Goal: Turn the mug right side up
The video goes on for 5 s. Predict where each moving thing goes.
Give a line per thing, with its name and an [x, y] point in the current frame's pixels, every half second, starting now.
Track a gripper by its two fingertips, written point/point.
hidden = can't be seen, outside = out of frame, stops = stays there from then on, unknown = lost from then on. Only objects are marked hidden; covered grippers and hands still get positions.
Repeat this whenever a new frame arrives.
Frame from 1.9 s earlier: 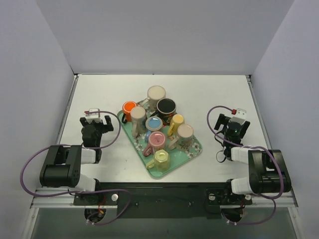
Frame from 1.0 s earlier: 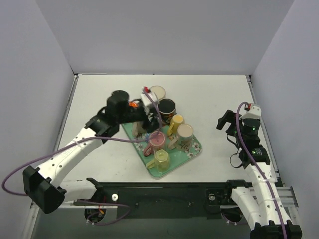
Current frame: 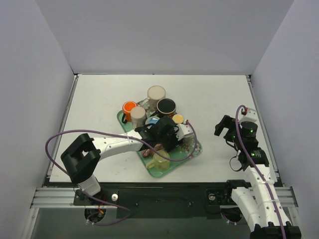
cream mug with coral pattern: [184, 136] [184, 136] [185, 126] [189, 116] [189, 114] [192, 110] [217, 111] [225, 112] [231, 114] stops
robot's left gripper: [174, 139]/[178, 148] [176, 140]/[177, 142] [173, 125]/[175, 127] [179, 117]/[181, 117] [180, 117]/[181, 117] [182, 118]/[183, 117] [173, 106]/[181, 109] [164, 113]/[173, 124] [165, 124]/[173, 135] [170, 123]/[176, 131] [170, 128]/[172, 130]
robot's right gripper: [216, 126]/[233, 131] [215, 126]/[231, 131] [212, 122]/[224, 129] [196, 124]/[201, 129] [190, 120]/[196, 126] [189, 114]/[190, 114] [211, 110]/[212, 110] [223, 111]/[223, 111] [216, 109]/[232, 112] [220, 99]/[239, 102] [220, 106]/[240, 110]

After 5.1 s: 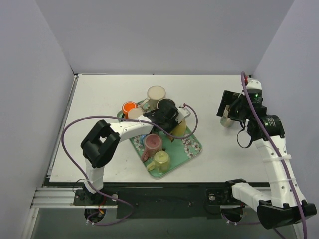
yellow mug: [178, 127] [184, 121] [182, 106] [194, 104] [210, 96] [211, 107] [211, 110] [211, 110] [211, 110] hidden [211, 110]
black skull mug with red interior: [166, 111] [166, 111] [166, 111] [166, 111] [166, 111] [166, 111] [166, 111] [167, 112] [169, 113] [176, 112] [181, 102]
robot's left gripper: [170, 129]/[172, 131] [176, 125]/[177, 126] [177, 111]/[178, 111] [178, 116]/[179, 116] [158, 102]/[168, 109] [146, 104]/[157, 115] [149, 109]/[158, 119] [155, 112]/[161, 118] [159, 116]/[161, 118] [165, 115]/[167, 116] [171, 109]/[173, 109]
robot's right gripper: [219, 108]/[239, 112] [203, 119]/[220, 121] [179, 118]/[189, 119] [179, 107]/[179, 107] [203, 93]/[203, 93] [202, 108]/[202, 108] [201, 107]/[207, 108] [203, 99]/[214, 101] [201, 109]/[214, 110] [186, 123]/[198, 124] [181, 112]/[190, 115]

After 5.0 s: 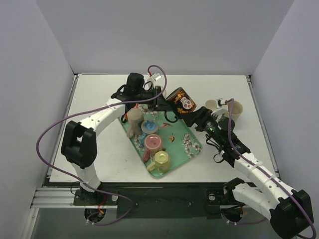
black skull mug with red interior: [180, 102] [182, 98] [192, 102] [193, 101] [193, 105] stops
cream floral mug with green interior: [156, 98] [156, 98] [156, 98] [156, 98] [156, 98] [157, 98] [158, 98] [164, 92] [162, 96] [162, 97] [165, 94]
robot's left gripper: [170, 109]/[172, 109] [172, 108]/[174, 107] [160, 98]/[168, 100] [141, 91]/[153, 98] [138, 97]/[149, 105] [143, 102]/[148, 107] [147, 104]/[149, 106] [154, 100]/[156, 99] [162, 94]/[164, 94] [164, 94]/[166, 93] [165, 87]/[167, 85]
robot's right gripper: [182, 114]/[190, 116] [177, 100]/[178, 100] [185, 100]/[186, 100] [183, 98]/[184, 98] [183, 105]/[186, 105] [184, 99]/[193, 99] [192, 103]/[203, 103] [179, 106]/[191, 106] [174, 98]/[182, 102] [164, 121]/[177, 116] [158, 124]/[169, 115]

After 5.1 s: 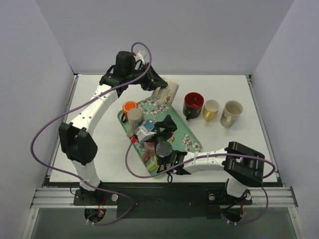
cream floral mug with green interior: [165, 93] [166, 95] [168, 96] [168, 98] [170, 101] [180, 109] [194, 119] [209, 133] [222, 141] stops
robot's left gripper: [166, 86]/[168, 84] [166, 88]/[168, 86] [167, 89]/[168, 87] [168, 91]/[169, 89] [165, 91]/[166, 88] [162, 96]/[167, 91] [157, 89]/[164, 86] [151, 89]/[158, 90] [134, 98]/[142, 104] [111, 113]/[119, 118] [117, 113]/[124, 119]
robot's right gripper: [158, 123]/[167, 115] [160, 117]/[163, 110] [168, 109]/[168, 101] [168, 100]/[168, 96] [167, 98]/[167, 98] [180, 107]/[180, 106] [196, 112]/[197, 112] [219, 129]/[220, 129] [231, 143]/[232, 143] [227, 139]/[238, 142] [225, 132]/[237, 135]

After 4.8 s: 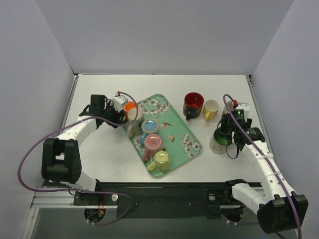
orange mug: [130, 111] [131, 110] [129, 102] [128, 88] [140, 89] [155, 100] [162, 106] [170, 110] [187, 138] [195, 164] [198, 165]
robot's left gripper: [116, 117]/[123, 123] [121, 116]/[126, 121] [122, 112]/[123, 112] [116, 92]/[118, 92] [131, 98]/[132, 98] [146, 110]/[147, 109] [150, 115]/[150, 114] [138, 98]/[143, 95] [118, 101]/[130, 103] [118, 107]/[130, 110] [121, 112]/[132, 119]
robot's right gripper: [225, 132]/[237, 135] [226, 133]/[238, 135] [221, 132]/[235, 134] [186, 124]/[203, 117] [167, 119]/[179, 104] [162, 110]/[175, 97] [168, 99]/[168, 99] [180, 104]/[181, 104] [193, 136]/[193, 136] [203, 167]/[204, 167] [201, 166]/[209, 166]

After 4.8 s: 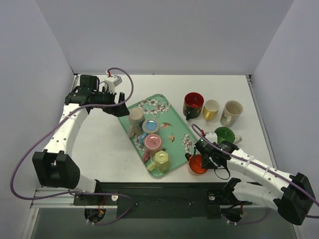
tall cream mug with blue pattern: [136, 121] [136, 121] [138, 119] [137, 114] [139, 98] [142, 89] [141, 93] hidden [123, 148] stops
robot's left gripper: [118, 109]/[130, 113] [123, 126]/[133, 136] [124, 122]/[132, 128] [129, 123]/[131, 124] [128, 100]/[131, 101] [137, 101]/[139, 101] [135, 104]/[138, 104] [63, 98]/[79, 95] [58, 100]/[75, 98] [62, 100]/[79, 98] [64, 100]/[82, 99]
robot's right gripper: [205, 167]/[206, 167] [195, 155]/[213, 155] [200, 152]/[219, 152] [201, 152]/[220, 151] [177, 128]/[195, 126] [144, 96]/[157, 98] [137, 92]/[138, 92] [122, 121]/[122, 120] [123, 160]/[122, 159] [120, 155]/[118, 145] [128, 123]/[141, 106]

